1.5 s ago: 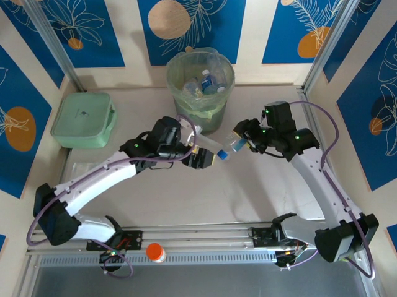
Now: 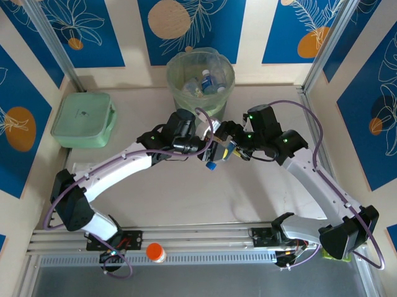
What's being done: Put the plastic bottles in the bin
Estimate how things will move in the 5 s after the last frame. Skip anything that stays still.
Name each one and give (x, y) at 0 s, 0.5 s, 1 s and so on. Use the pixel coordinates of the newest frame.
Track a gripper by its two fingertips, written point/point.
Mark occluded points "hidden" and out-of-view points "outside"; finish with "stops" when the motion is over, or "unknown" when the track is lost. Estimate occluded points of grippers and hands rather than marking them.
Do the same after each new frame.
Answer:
blue-capped bottle with red flower label: (224, 150) (210, 104) (197, 58) (196, 66) (198, 72) (200, 77) stops
robot's left gripper: (220, 148)/(227, 152) (214, 124)/(221, 127) (192, 63)/(203, 62) (192, 71)/(202, 68) (196, 77)/(208, 70) (189, 79)/(205, 70) (159, 90)/(176, 82) (141, 134)/(156, 117) (152, 139)/(163, 122) (160, 140)/(168, 125) (161, 138)/(166, 129)
robot's right gripper: (215, 135)/(232, 148) (234, 126)/(250, 139) (250, 126)/(266, 140) (245, 133)/(262, 147) (244, 134)/(261, 148) (245, 134)/(261, 148) (240, 134)/(257, 145) (242, 139)/(258, 150) (241, 140)/(257, 151) (245, 138)/(260, 150) (246, 138)/(261, 150)

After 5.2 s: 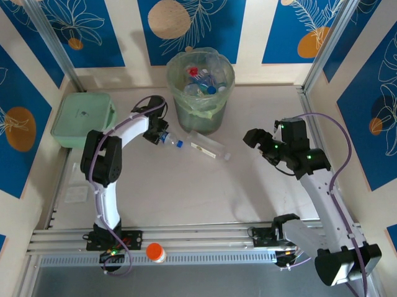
small bottle with blue label and cap: (166, 137) (161, 135) (165, 111) (176, 83) (182, 77) (184, 79) (183, 79) stops
robot's left gripper: (158, 140)/(163, 131) (151, 135)/(158, 127) (153, 111)/(161, 106) (169, 66)/(178, 62) (177, 70)/(185, 65) (168, 75)/(184, 67) (165, 65)/(173, 64) (177, 73)/(183, 73) (173, 70)/(183, 70) (140, 83)/(166, 93) (95, 125)/(123, 121)
robot's right gripper: (247, 139)/(262, 150) (232, 141)/(249, 143) (231, 144)/(249, 143) (231, 148)/(249, 147) (232, 148)/(250, 149) (233, 148)/(251, 149) (232, 148)/(250, 150) (231, 147)/(248, 149) (232, 139)/(251, 141) (232, 133)/(255, 122) (246, 128)/(270, 124)

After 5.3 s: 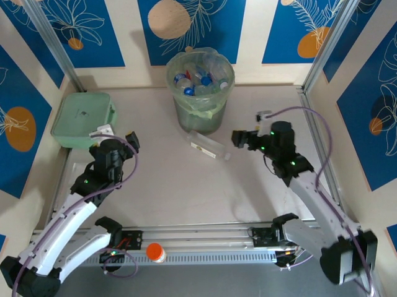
clear bottle with white label: (208, 145) (208, 145) (206, 147) (205, 149) (203, 150) (204, 135) (219, 85) (217, 59) (208, 64) (206, 66) (205, 68)
robot's left gripper: (103, 142)/(128, 133) (127, 152)/(147, 144) (132, 149)/(151, 143) (133, 148)/(151, 143) (135, 148)/(152, 144) (136, 141)/(153, 136) (136, 122)/(154, 120) (139, 127)/(158, 124) (137, 125)/(157, 123) (133, 124)/(153, 121) (132, 124)/(153, 121)
robot's right gripper: (236, 131)/(257, 128) (209, 149)/(224, 139) (202, 153)/(215, 144) (203, 159)/(214, 148) (204, 160)/(211, 151) (201, 153)/(208, 143) (223, 88)/(235, 83) (211, 69)/(222, 66) (202, 78)/(217, 73) (201, 71)/(219, 65) (202, 64)/(210, 62)

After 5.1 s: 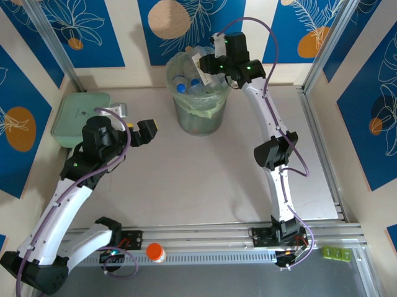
robot's left gripper: (132, 125)/(153, 122) (130, 124)/(152, 123) (120, 118)/(145, 122) (125, 129)/(148, 136) (117, 148)/(139, 149) (117, 137)/(139, 139) (116, 142)/(138, 143) (120, 141)/(141, 143) stops
robot's right gripper: (202, 63)/(210, 62) (202, 63)/(212, 61) (212, 72)/(236, 62) (238, 133)/(261, 123) (264, 146)/(286, 147) (255, 142)/(275, 143) (251, 137)/(271, 136) stops

